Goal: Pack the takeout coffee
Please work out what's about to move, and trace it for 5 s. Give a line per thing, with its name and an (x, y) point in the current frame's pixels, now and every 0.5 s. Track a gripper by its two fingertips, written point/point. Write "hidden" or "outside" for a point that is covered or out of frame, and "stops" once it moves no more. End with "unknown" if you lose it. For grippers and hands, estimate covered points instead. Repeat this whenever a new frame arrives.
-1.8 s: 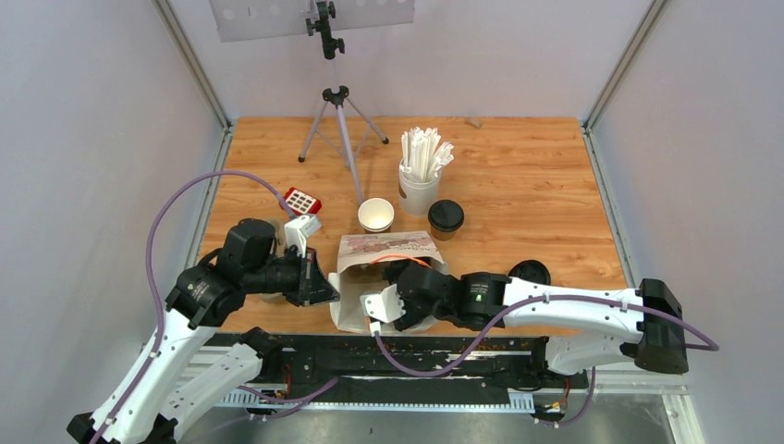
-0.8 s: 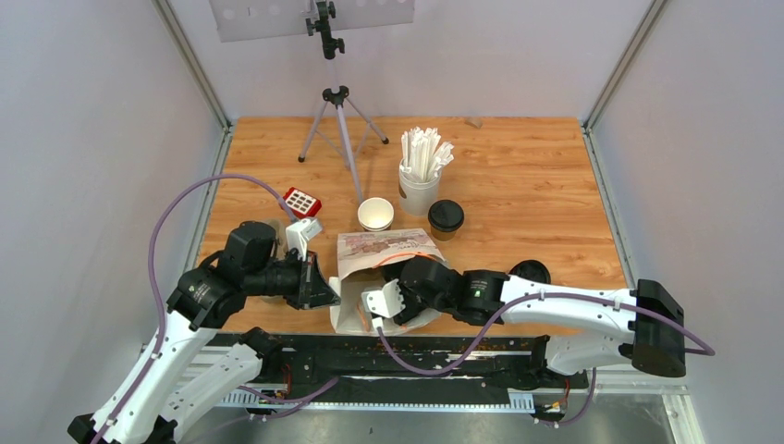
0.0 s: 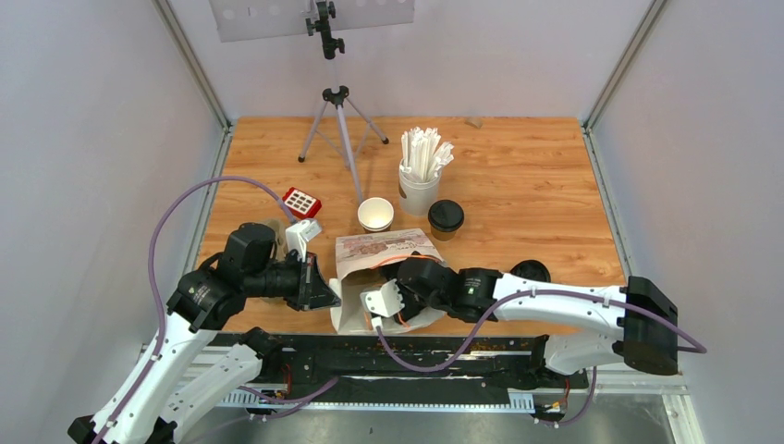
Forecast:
robot's right gripper: (407, 286)/(399, 257) (409, 284)/(400, 256) (412, 285)/(402, 253) (414, 286)/(404, 252) (410, 287)/(400, 253) (407, 287)/(398, 257) (398, 277)/(396, 270) (395, 273)/(394, 269) (401, 264)/(400, 260) (403, 257)/(403, 254) (408, 253)/(407, 251)

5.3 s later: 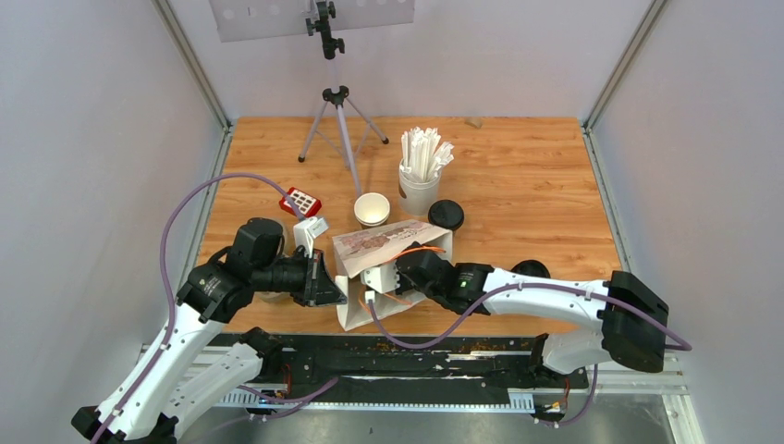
black-lidded coffee cup: hidden hidden hidden hidden hidden (401, 250) (399, 250) (397, 250) (400, 252) (404, 261) (404, 269)
robot's left gripper: (347, 299)/(347, 299) (347, 298)/(347, 298) (347, 298)/(347, 298) (348, 296)/(348, 296) (348, 293)/(348, 293) (348, 289)/(348, 289) (348, 285)/(348, 285) (348, 283)/(348, 283) (345, 279)/(345, 279) (335, 271)/(335, 271) (331, 270)/(331, 270)
robot's right gripper: (408, 254)/(408, 251) (407, 255)/(407, 253) (407, 253)/(407, 250) (409, 254)/(409, 251) (411, 259)/(412, 250) (419, 257)/(434, 233) (434, 240)/(459, 224) (436, 237)/(448, 232) (441, 238)/(442, 238) (441, 251)/(442, 251) (438, 263)/(442, 263)

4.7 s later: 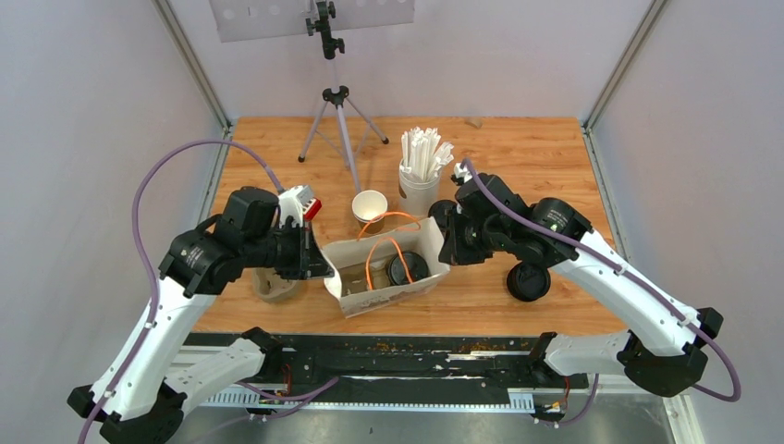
black-lidded coffee cup: (446, 220) (446, 220) hidden (446, 220) (446, 220) (446, 220) (446, 220) (446, 220) (469, 231) (473, 235) (475, 238)
robot's left gripper: (333, 272)/(333, 272) (331, 268)/(331, 268) (329, 261)/(333, 261) (316, 239)/(334, 242) (283, 237)/(319, 244) (274, 249)/(310, 254) (277, 246)/(313, 251) (278, 245)/(314, 251) (279, 244)/(315, 250) (283, 243)/(318, 250) (285, 243)/(321, 250)
robot's right gripper: (441, 258)/(442, 258) (432, 261)/(441, 261) (423, 240)/(448, 239) (461, 205)/(503, 200) (455, 204)/(493, 194) (433, 207)/(466, 196) (433, 211)/(464, 201) (432, 213)/(459, 204) (456, 220)/(483, 215) (463, 226)/(498, 221) (468, 234)/(500, 224)

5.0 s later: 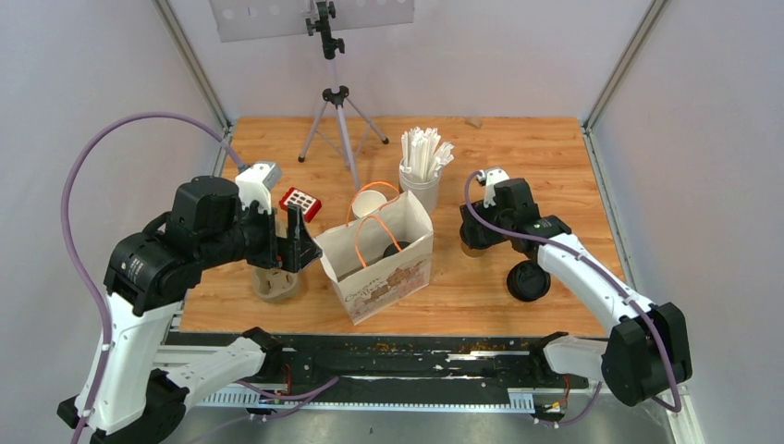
black-lidded coffee cup: (475, 238) (475, 238) (475, 238) (475, 238) (466, 234) (454, 234) (445, 257) (447, 280) (468, 228) (431, 209) (407, 220)
robot's left gripper: (285, 243)/(321, 250) (286, 242)/(322, 250) (287, 247)/(322, 253) (292, 250)/(319, 253) (305, 272)/(326, 269) (311, 258)/(327, 256) (315, 252)/(321, 252) (316, 237)/(327, 239) (301, 230)/(321, 233) (300, 245)/(316, 246) (304, 246)/(317, 246)
robot's right gripper: (467, 235)/(500, 224) (465, 236)/(494, 225) (464, 233)/(493, 222) (464, 233)/(490, 222) (467, 224)/(495, 215) (442, 232)/(469, 220) (434, 251)/(462, 237) (439, 275)/(466, 261) (469, 225)/(502, 213) (416, 206)/(447, 189) (400, 225)/(428, 201)

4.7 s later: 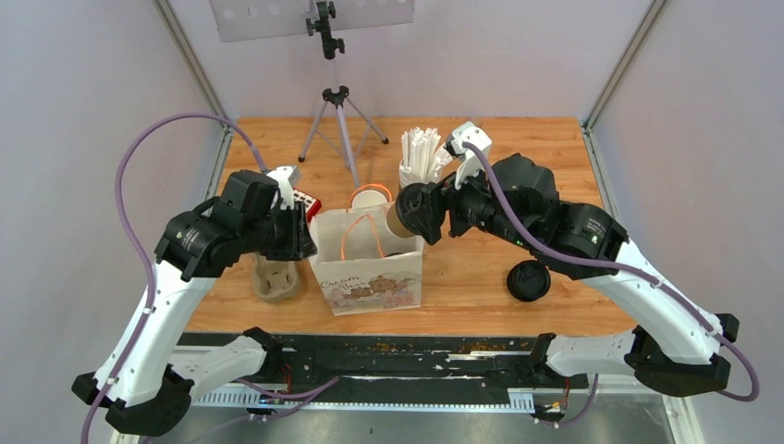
black-lidded coffee cup: (412, 212) (403, 227) (399, 229) (384, 233) (376, 245) (381, 257) (383, 251) (387, 248) (390, 245) hidden hidden
robot's left gripper: (304, 249)/(316, 249) (303, 245)/(317, 245) (309, 245)/(318, 245) (312, 242)/(318, 242) (321, 239)/(323, 239) (332, 236)/(335, 237) (317, 234)/(328, 234) (317, 228)/(332, 229) (326, 224)/(329, 224) (334, 231)/(334, 231) (333, 238)/(333, 238)
robot's right gripper: (408, 214)/(438, 193) (396, 233)/(424, 207) (392, 234)/(419, 206) (384, 241)/(408, 209) (381, 260)/(397, 222) (381, 276)/(393, 237) (384, 268)/(396, 229) (385, 263)/(398, 224) (388, 259)/(402, 221) (379, 272)/(386, 232) (377, 276)/(380, 237)

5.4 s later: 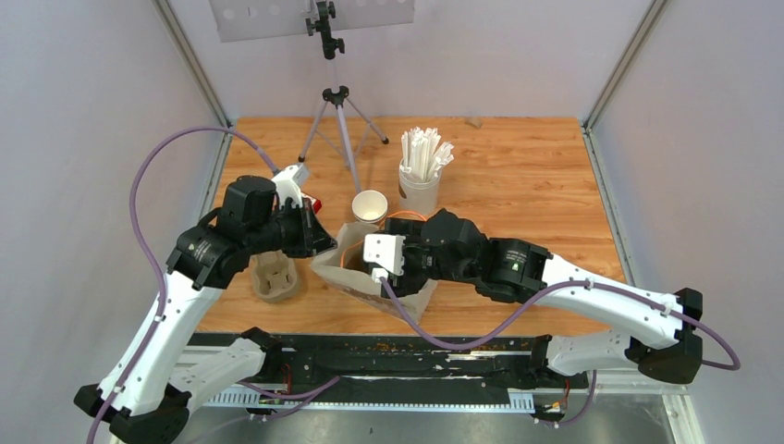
paper bag with orange handles: (375, 270) (374, 270) (371, 269) (371, 267) (374, 266) (376, 266) (384, 269) (392, 265) (394, 266) (394, 269) (394, 273)
robot's left gripper: (336, 243)/(336, 243) (340, 246)/(340, 246) (335, 245)/(338, 244) (310, 226)/(327, 226) (316, 239)/(332, 241) (325, 230)/(338, 232) (339, 235)/(339, 235) (349, 242)/(349, 242) (348, 245)/(348, 245) (346, 248)/(347, 248) (334, 256)/(346, 255)
robot's right gripper: (383, 272)/(386, 234) (376, 267)/(378, 227) (376, 269)/(378, 231) (384, 276)/(383, 238) (392, 282)/(390, 243) (397, 281)/(393, 243) (408, 277)/(403, 239) (420, 267)/(417, 229) (406, 266)/(406, 227) (393, 270)/(394, 233) (391, 285)/(391, 247)

